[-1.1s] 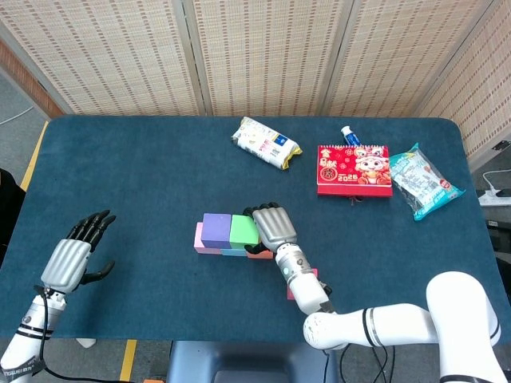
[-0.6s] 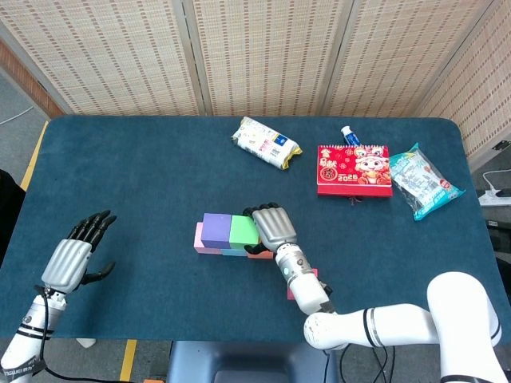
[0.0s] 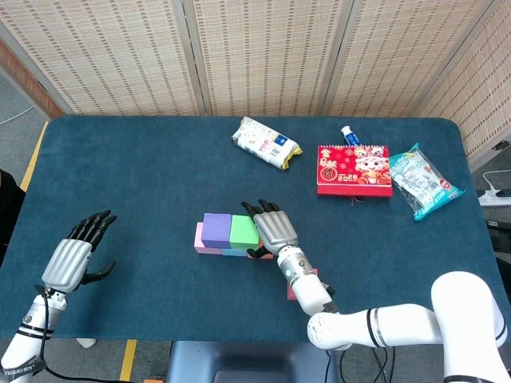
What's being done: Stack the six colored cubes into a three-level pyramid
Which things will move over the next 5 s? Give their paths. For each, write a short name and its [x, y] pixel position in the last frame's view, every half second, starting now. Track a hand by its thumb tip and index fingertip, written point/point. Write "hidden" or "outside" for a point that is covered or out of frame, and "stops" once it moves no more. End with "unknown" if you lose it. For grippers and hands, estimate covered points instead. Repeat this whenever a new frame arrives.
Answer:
red cube: [303, 284] [303, 284] [303, 284] [303, 284] [303, 283] [297, 271] [262, 239] [234, 222] [225, 220] stops
right robot hand: [248, 251]/[242, 203] [262, 254]/[255, 205] [311, 265]/[304, 210] [330, 304]/[320, 252] [315, 302]/[308, 262] [305, 288]/[302, 253] [272, 258]/[268, 218] [242, 239]/[239, 202] [233, 235]/[230, 200] stops

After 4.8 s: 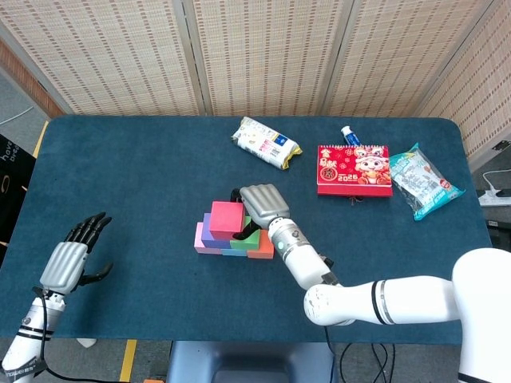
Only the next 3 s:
left robot hand: [112, 263]/[111, 218] [113, 264]/[112, 218] [112, 264]/[111, 218] [112, 264]/[111, 218] [113, 264]/[112, 218] [108, 259]/[107, 213] [77, 254]/[69, 207]
right robot hand: [234, 236]/[232, 201] [234, 237]/[232, 202] [235, 238]/[232, 202] [235, 238]/[233, 203] [237, 242]/[230, 195] [243, 242]/[234, 184] [321, 227]/[325, 162]

